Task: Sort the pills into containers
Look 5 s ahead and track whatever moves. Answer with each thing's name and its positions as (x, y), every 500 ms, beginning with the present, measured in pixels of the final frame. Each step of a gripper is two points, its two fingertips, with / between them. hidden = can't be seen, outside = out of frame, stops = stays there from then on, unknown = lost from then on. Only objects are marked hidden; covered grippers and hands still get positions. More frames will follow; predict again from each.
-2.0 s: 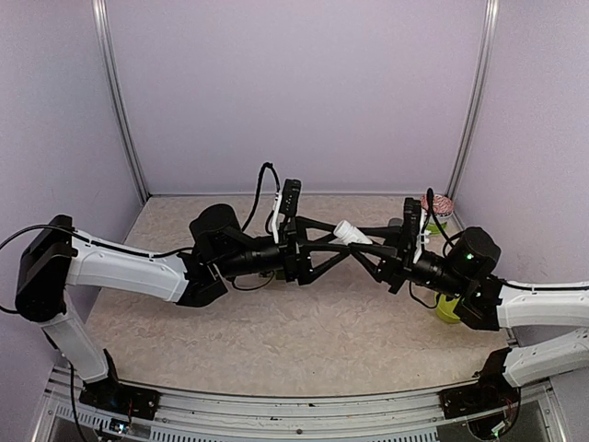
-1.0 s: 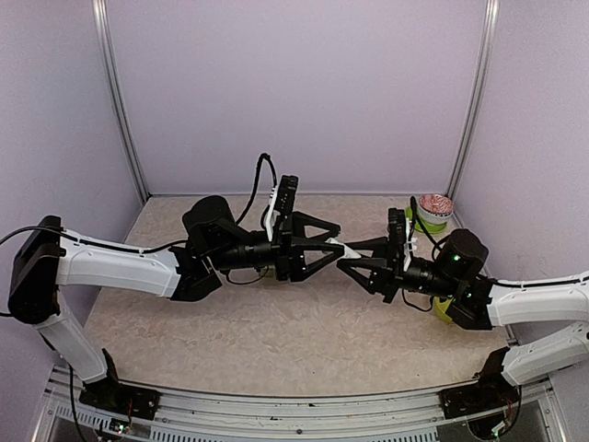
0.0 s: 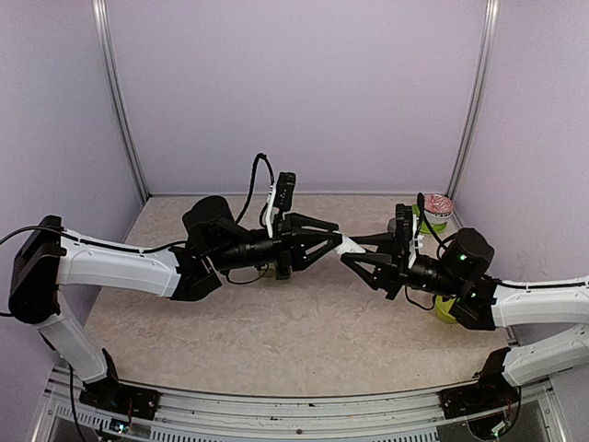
white pill bottle: (352, 248) (353, 247) (355, 246) (361, 245) (366, 246) (367, 247) (367, 249) (366, 251) (364, 253) (362, 255) (362, 257)
white bottle cap: (336, 239) (337, 239) (338, 239) (333, 235) (306, 232) hidden hidden hidden (228, 279) stops
robot's left gripper: (338, 230)/(341, 238) (338, 228)/(341, 233) (336, 227)/(342, 228) (333, 226)/(339, 225) (305, 220)/(312, 219) (249, 251)/(258, 251) (226, 267)/(236, 267) (221, 272)/(236, 273) (223, 251)/(246, 254) (236, 238)/(257, 243) (248, 240)/(267, 247)
robot's right gripper: (344, 255)/(347, 242) (344, 253)/(348, 241) (344, 251)/(350, 238) (354, 254)/(360, 239) (359, 255)/(366, 240) (361, 252)/(367, 238) (360, 256)/(366, 241) (360, 258)/(366, 244) (357, 261)/(363, 247) (356, 264)/(361, 250) (355, 266)/(361, 251)

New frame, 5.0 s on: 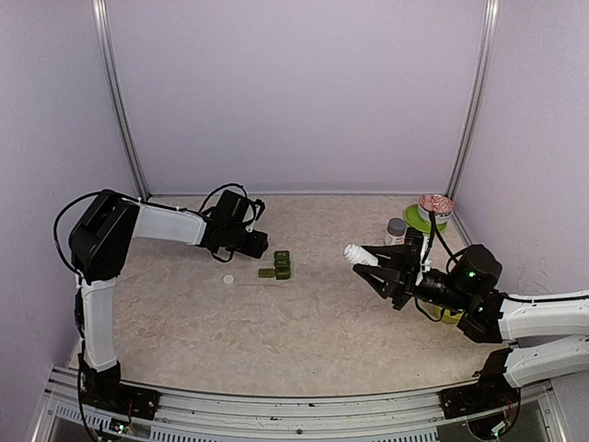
white pill bottle: (362, 257) (358, 260) (355, 263) (346, 269) (334, 270) (323, 268) (318, 266) (312, 264) (313, 268) stops
green pill organizer: (278, 266) (283, 267) (288, 269) stops
robot's left gripper: (248, 240)/(267, 247) (255, 255)/(272, 262) (260, 260)/(277, 267) (269, 265)/(285, 273) (259, 259)/(275, 265) (258, 244)/(281, 251) (264, 233)/(288, 241) (272, 230)/(292, 240) (273, 232)/(293, 242) (274, 236)/(293, 247) (275, 237)/(294, 248)
robot's right gripper: (355, 266)/(361, 251) (355, 266)/(360, 252) (351, 270)/(356, 256) (339, 279)/(345, 266) (327, 276)/(333, 264) (319, 272)/(326, 263) (311, 264)/(318, 256) (307, 266)/(314, 259) (307, 271)/(315, 265) (309, 277)/(316, 271) (308, 278)/(316, 272)

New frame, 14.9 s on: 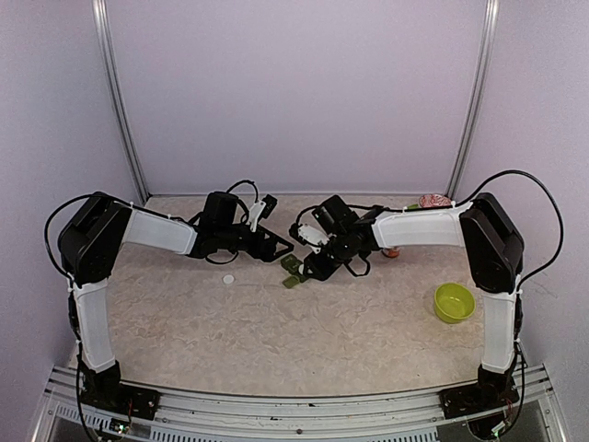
white pill bottle: (308, 264) (307, 263) (307, 263) (306, 264) (306, 265) (307, 265) (309, 265) (312, 266) (315, 267) (321, 266) (332, 262)
robot's left gripper: (275, 238)/(292, 248) (275, 238)/(292, 248) (275, 238)/(292, 248) (275, 238)/(291, 247) (275, 238)/(291, 248) (275, 238)/(291, 248) (275, 238)/(291, 248) (275, 238)/(291, 248) (275, 238)/(292, 248) (265, 239)/(286, 247) (238, 245)/(265, 248)
robot's right gripper: (306, 275)/(313, 268) (305, 273)/(312, 267) (304, 274)/(312, 267) (306, 275)/(313, 269) (304, 275)/(312, 268) (306, 274)/(313, 268) (307, 276)/(315, 270) (308, 274)/(315, 268) (310, 274)/(317, 267) (314, 271)/(321, 263) (325, 267)/(331, 257)

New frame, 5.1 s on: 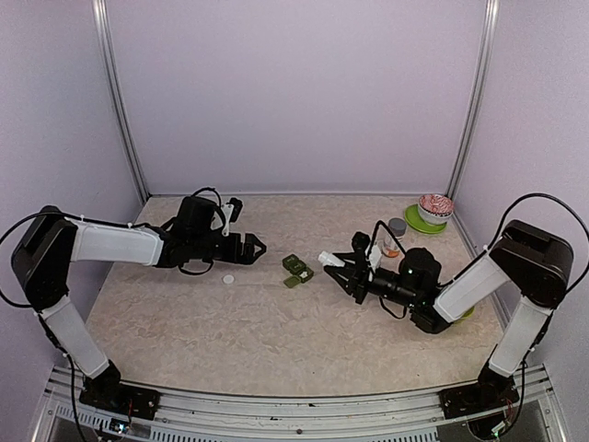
white pill bottle: (333, 262) (372, 241) (380, 236) (378, 238) (377, 239) (376, 239) (365, 239) (356, 244) (347, 250) stops
white bottle cap: (228, 279) (228, 279) (228, 279) hidden hidden hidden hidden hidden (316, 239) (319, 240) (325, 242)
robot's left gripper: (237, 246)/(265, 249) (223, 255)/(254, 257) (216, 268)/(239, 272) (218, 275)/(236, 279) (221, 277)/(236, 280) (225, 278)/(235, 280) (232, 274)/(241, 276) (272, 241)/(280, 244) (304, 229)/(311, 231) (323, 231)/(328, 233) (329, 234)/(334, 236)
robot's right gripper: (326, 267)/(333, 257) (369, 243)/(376, 231) (375, 241)/(382, 228) (370, 246)/(377, 233) (369, 247)/(375, 233) (369, 247)/(375, 234) (361, 246)/(367, 233) (343, 262)/(348, 247) (337, 265)/(342, 250) (336, 260)/(342, 245) (336, 259)/(342, 244)

